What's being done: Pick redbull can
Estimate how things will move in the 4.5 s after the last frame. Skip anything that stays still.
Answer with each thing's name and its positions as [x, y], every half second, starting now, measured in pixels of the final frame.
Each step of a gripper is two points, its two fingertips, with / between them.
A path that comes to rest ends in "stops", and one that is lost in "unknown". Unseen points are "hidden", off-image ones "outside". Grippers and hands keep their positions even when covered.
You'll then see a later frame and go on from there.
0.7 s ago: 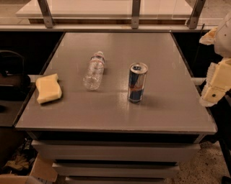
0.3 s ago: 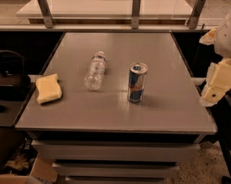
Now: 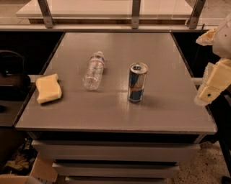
Red Bull can: [137, 83] [137, 83] [137, 83] [137, 83] [137, 83] [137, 83] [137, 83] [140, 80] [146, 73] [151, 67]
robot gripper: [197, 102]/[197, 42] [185, 103]/[187, 48] [172, 105]/[176, 54] [159, 106]/[163, 60] [149, 104]/[153, 59] [139, 99]/[141, 60] [130, 89]/[134, 66] [133, 82]/[137, 64] [139, 75]/[142, 57] [143, 69]/[147, 50]

